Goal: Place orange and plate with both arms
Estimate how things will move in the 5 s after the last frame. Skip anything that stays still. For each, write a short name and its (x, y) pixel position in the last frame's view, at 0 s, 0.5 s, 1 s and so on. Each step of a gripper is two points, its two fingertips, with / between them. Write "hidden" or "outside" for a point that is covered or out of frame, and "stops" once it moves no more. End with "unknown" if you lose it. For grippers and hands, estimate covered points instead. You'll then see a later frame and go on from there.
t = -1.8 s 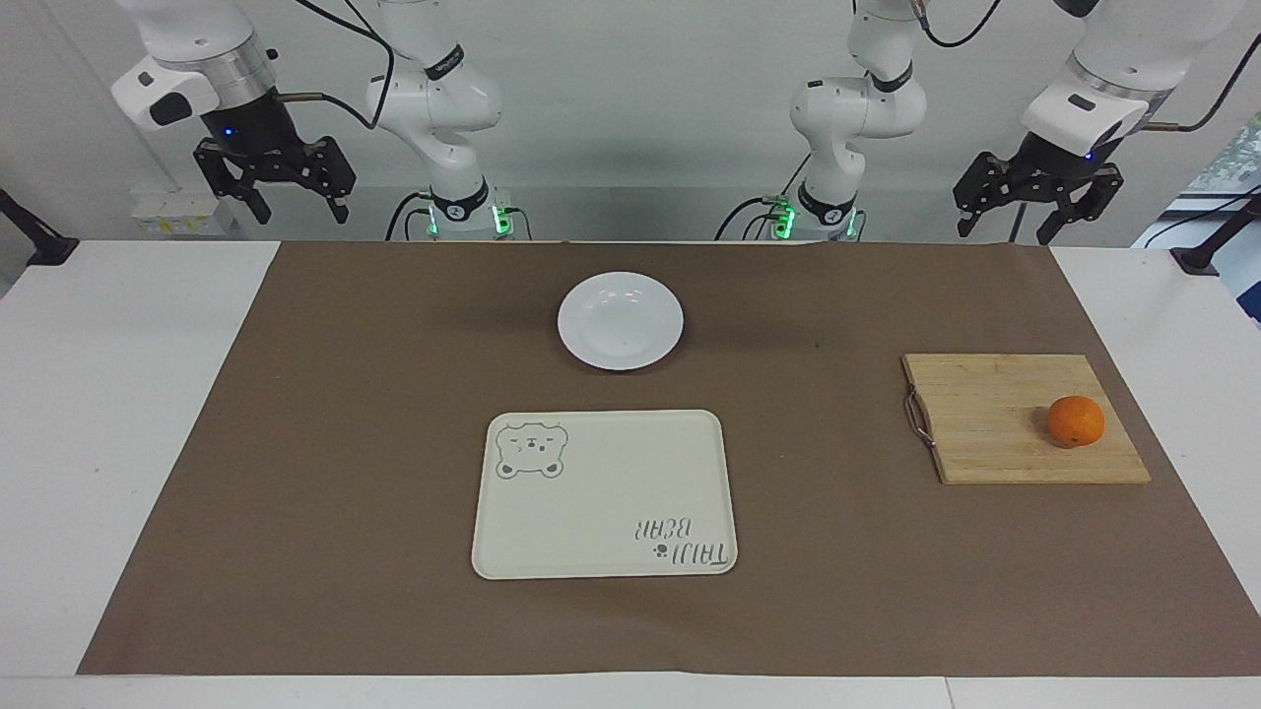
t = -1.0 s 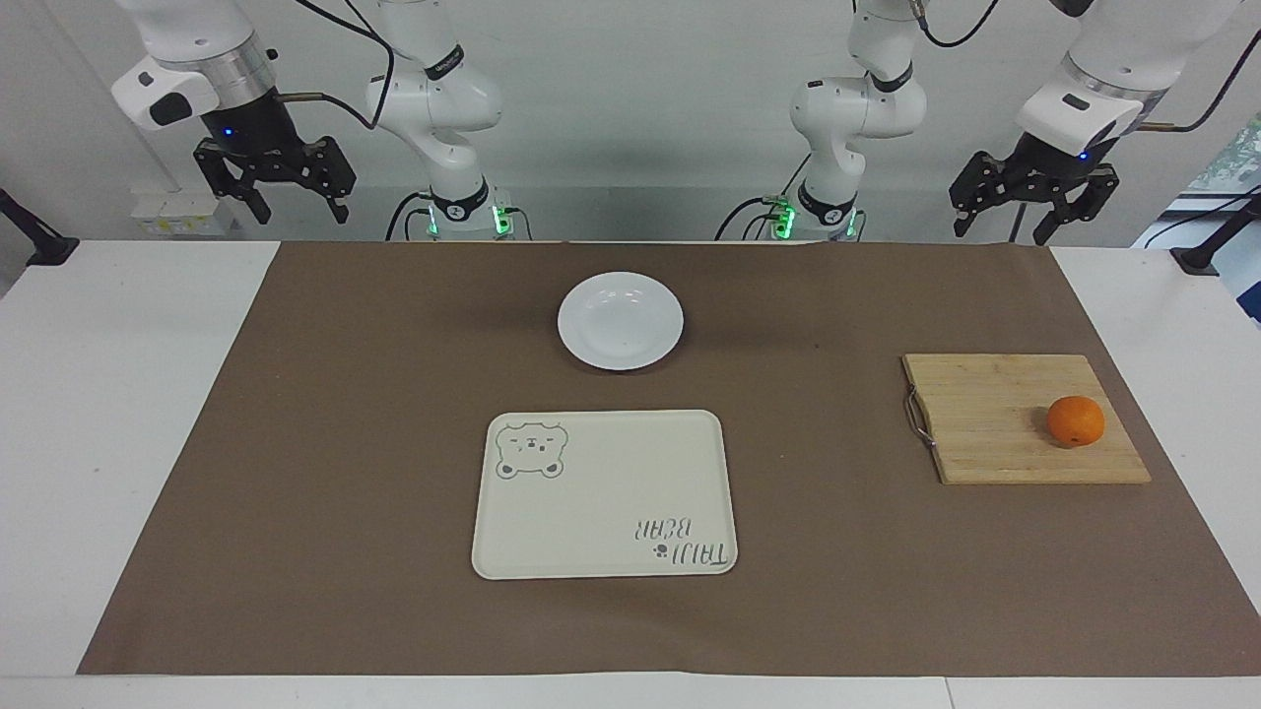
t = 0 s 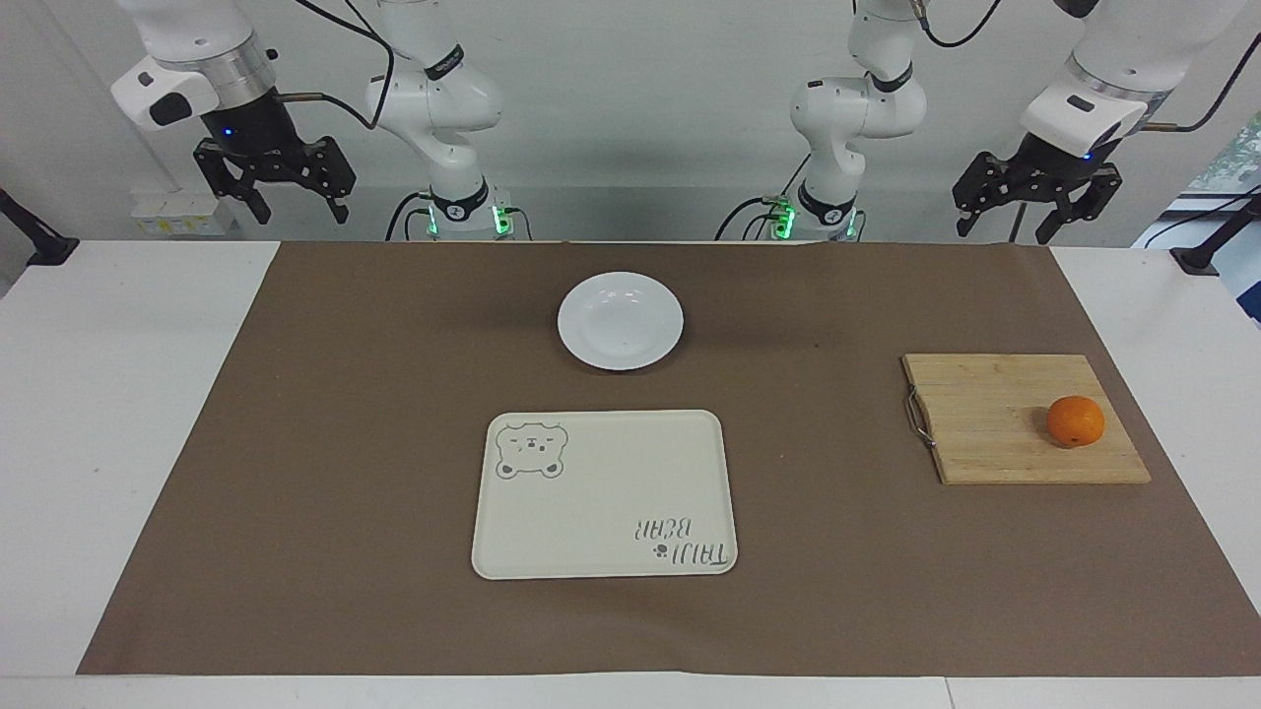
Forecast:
robot's left gripper: (967, 231)/(1040, 237) (963, 231)/(1037, 237) (963, 231)/(1037, 238) (983, 230)/(1059, 241) (1031, 260)/(1107, 276) (1058, 328)/(1134, 351) (1071, 384)/(1140, 413) (1062, 398)/(1123, 426) (1042, 414)/(1098, 441) stops

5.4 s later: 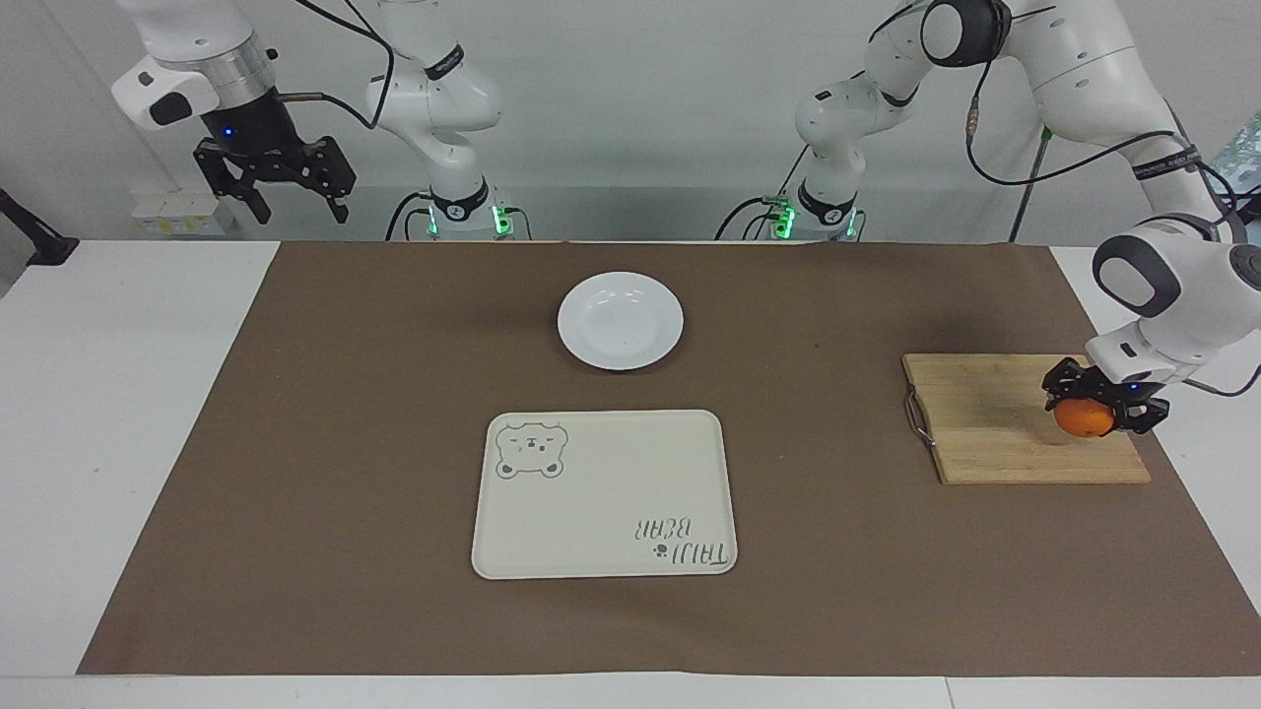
orange: (1084, 414) (1004, 404) (874, 389) (737, 352) (652, 322) (628, 317) stops
robot's left gripper: (1053, 409)/(1101, 432) (980, 395)/(1029, 419) (839, 397)/(887, 414) (701, 348)/(746, 359) (623, 321)/(665, 332) (601, 318)/(640, 331) (597, 317)/(643, 332) (619, 315)/(669, 329) (713, 354)/(771, 362) (857, 320)/(924, 333) (968, 244)/(1045, 255)
robot's right gripper: (268, 218)/(340, 218) (268, 218)/(340, 218) (268, 218)/(340, 218) (268, 218)/(340, 218) (268, 218)/(340, 218) (268, 218)/(340, 218) (268, 218)/(340, 218) (271, 218)/(343, 218) (291, 224)/(363, 220) stops

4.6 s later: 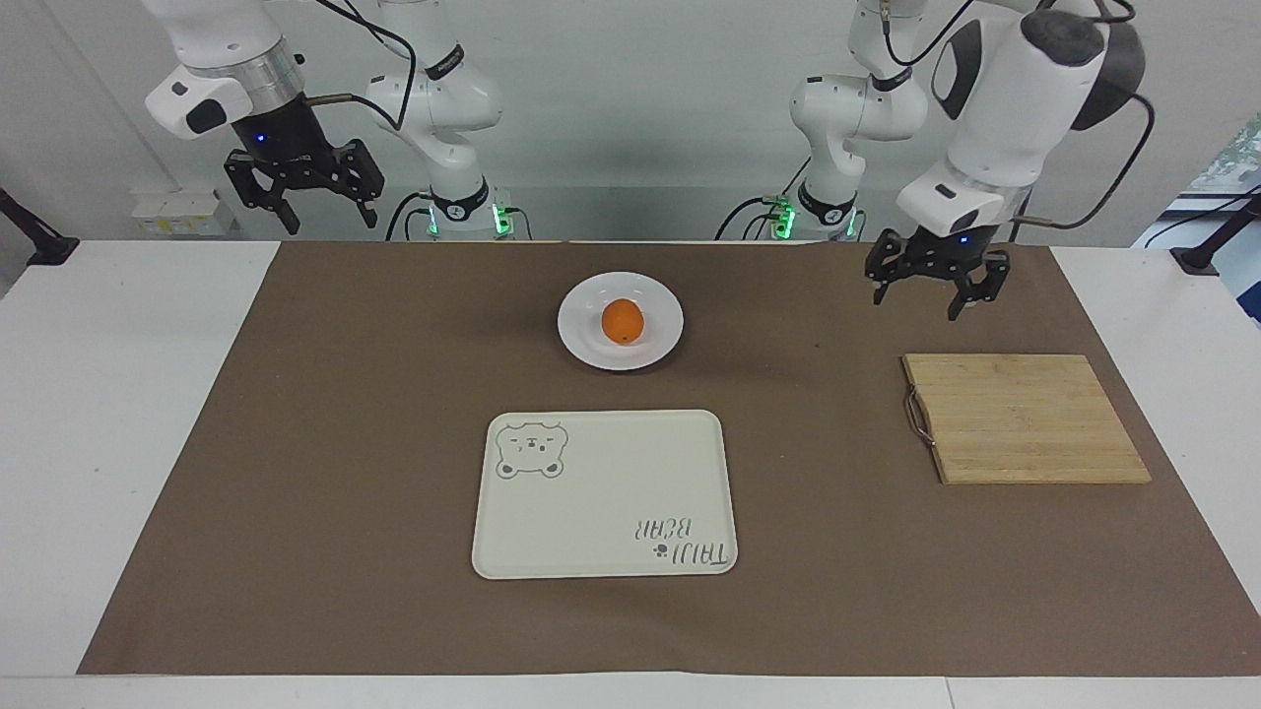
robot's left gripper: (884, 299)/(954, 313) (976, 240)/(1054, 251) (975, 248)/(1054, 259) (972, 239)/(1049, 250) (967, 238)/(1042, 246) (968, 234)/(1041, 240) (976, 235)/(1049, 240) stops
robot's right gripper: (297, 229)/(369, 223) (302, 230)/(373, 224) (338, 239)/(403, 226) (402, 294)/(454, 271) (428, 328)/(476, 303) (385, 326)/(439, 304) (457, 334)/(496, 309) (523, 360)/(557, 337) (533, 358)/(560, 334) (551, 356)/(576, 331) (552, 357)/(578, 333)

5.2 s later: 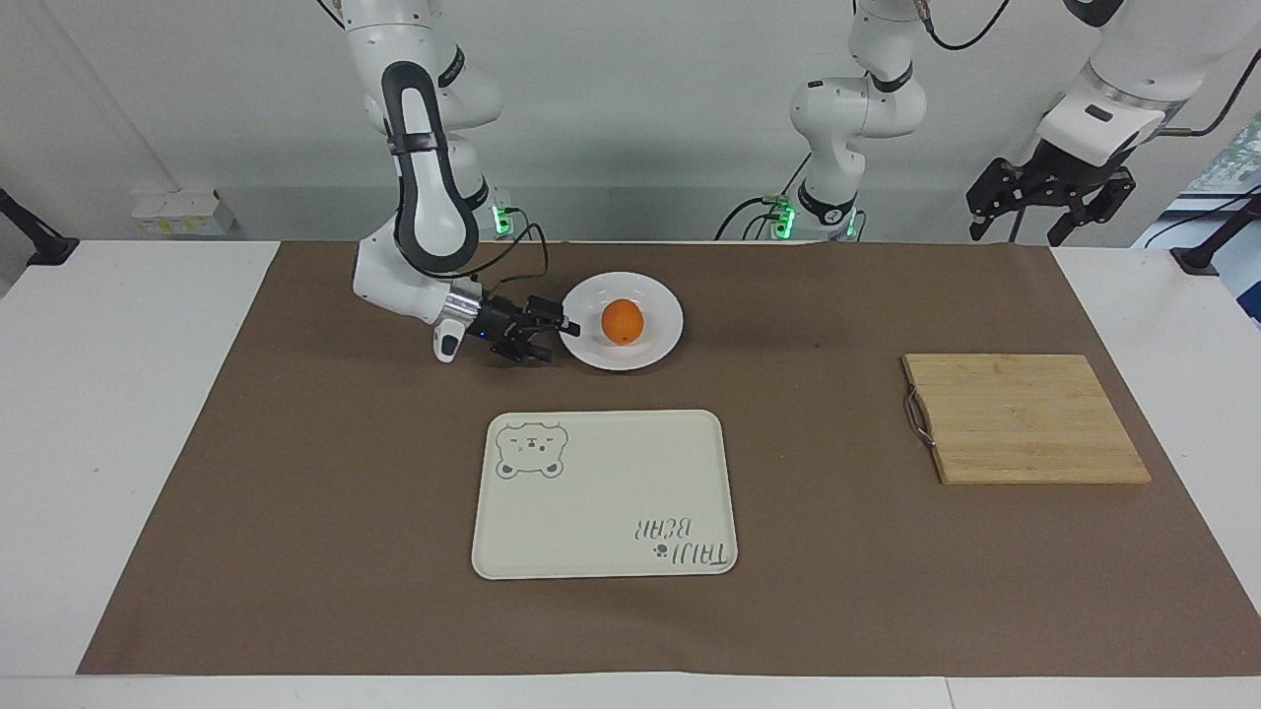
orange: (623, 321) (623, 321) (623, 321) (623, 321) (623, 321) (623, 321) (628, 321) (636, 321) (640, 323) (656, 341) (658, 348)
white plate: (621, 321) (621, 321) (621, 321) (621, 321) (621, 321) (621, 321) (626, 321) (632, 319) (635, 320) (637, 327) (644, 334)
robot's left gripper: (980, 235)/(1053, 239) (980, 235)/(1053, 239) (980, 235)/(1053, 239) (979, 236)/(1051, 240) (964, 249)/(1034, 254) stops
robot's right gripper: (552, 357)/(578, 333) (552, 357)/(578, 333) (552, 357)/(578, 333) (551, 354)/(577, 332) (554, 344)/(579, 322) (569, 333)/(593, 310) (576, 332)/(591, 319) (579, 332)/(587, 325) (582, 331)/(584, 329) (585, 336)/(586, 335) (590, 341)/(591, 340)

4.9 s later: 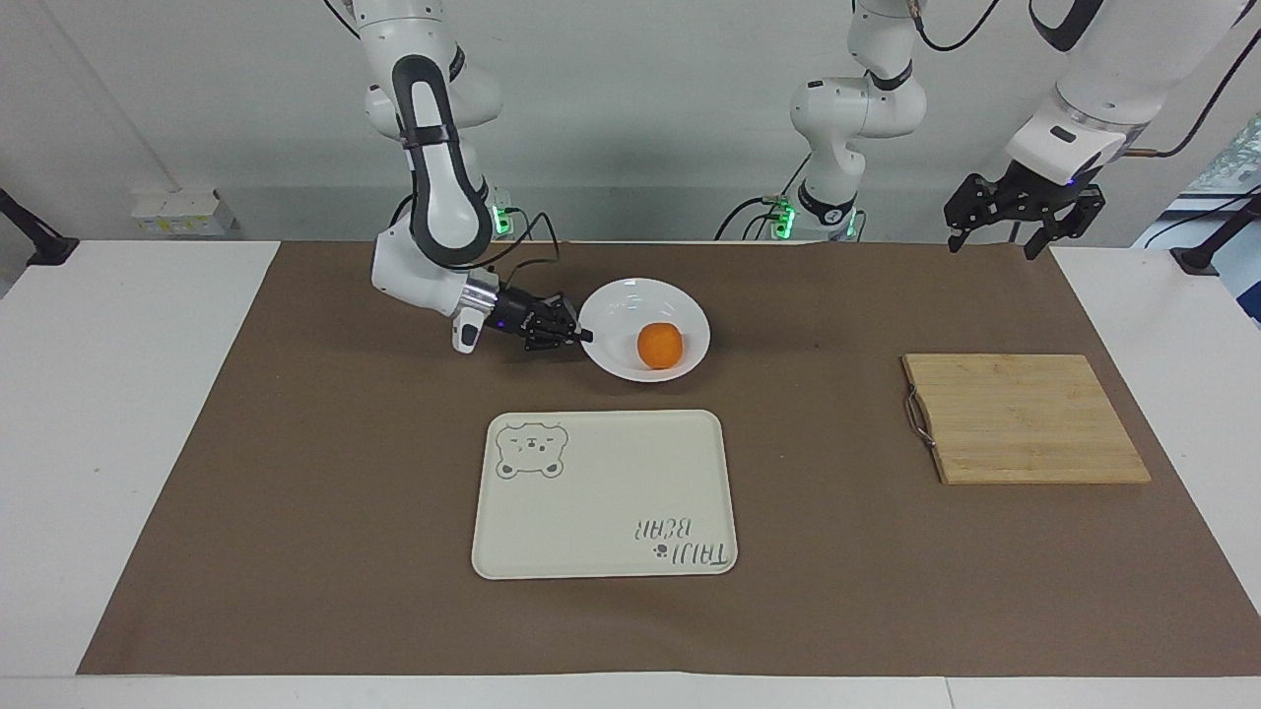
orange: (660, 345) (649, 366) (634, 434) (623, 503) (624, 519) (625, 507) stops
white plate: (644, 331) (640, 346) (631, 408) (624, 472) (621, 489) (619, 481) stops
robot's right gripper: (589, 341)/(590, 339) (580, 354)/(581, 353) (557, 406)/(558, 405) (551, 474)/(552, 473) (552, 487)/(554, 486) (553, 480)/(554, 479) (550, 480)/(556, 475) (519, 481)/(551, 458) (464, 467)/(511, 445) (418, 417)/(477, 409) (376, 366)/(439, 364)

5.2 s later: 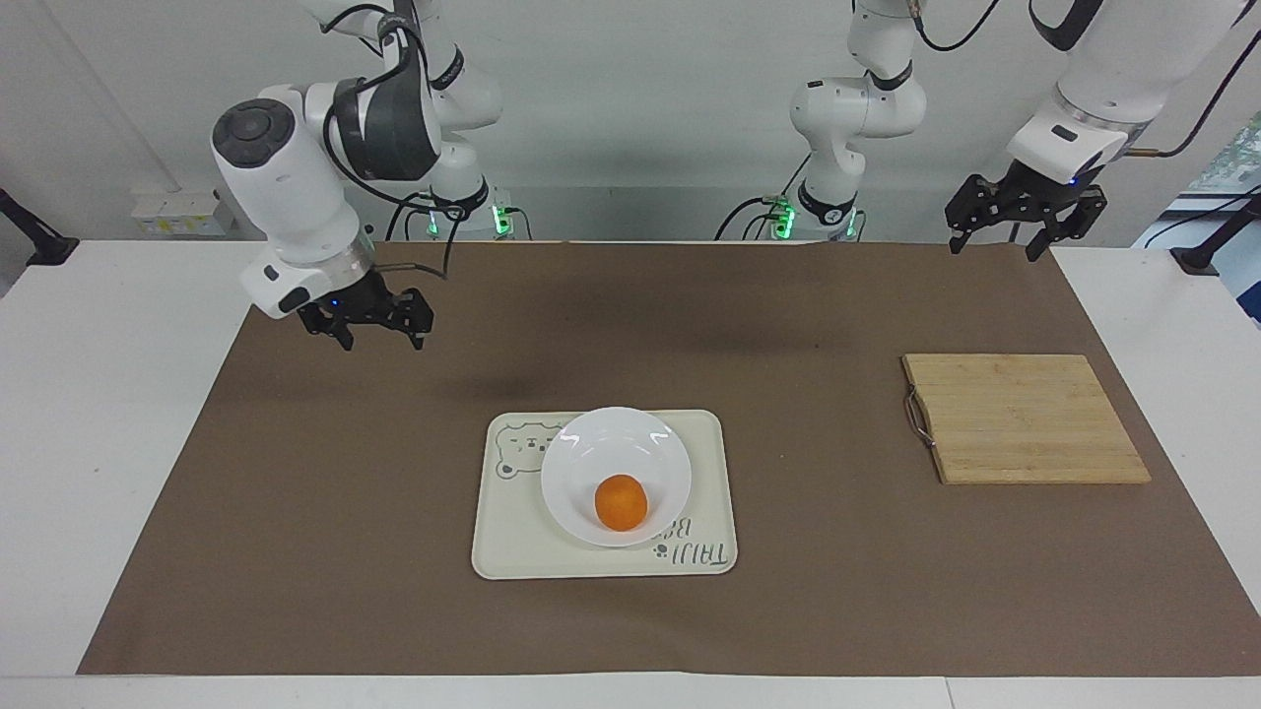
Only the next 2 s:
robot's right gripper: (352, 346)/(417, 345) (290, 283)/(355, 289) (263, 239)/(328, 246) (253, 193)/(323, 199) (258, 199)/(328, 204)

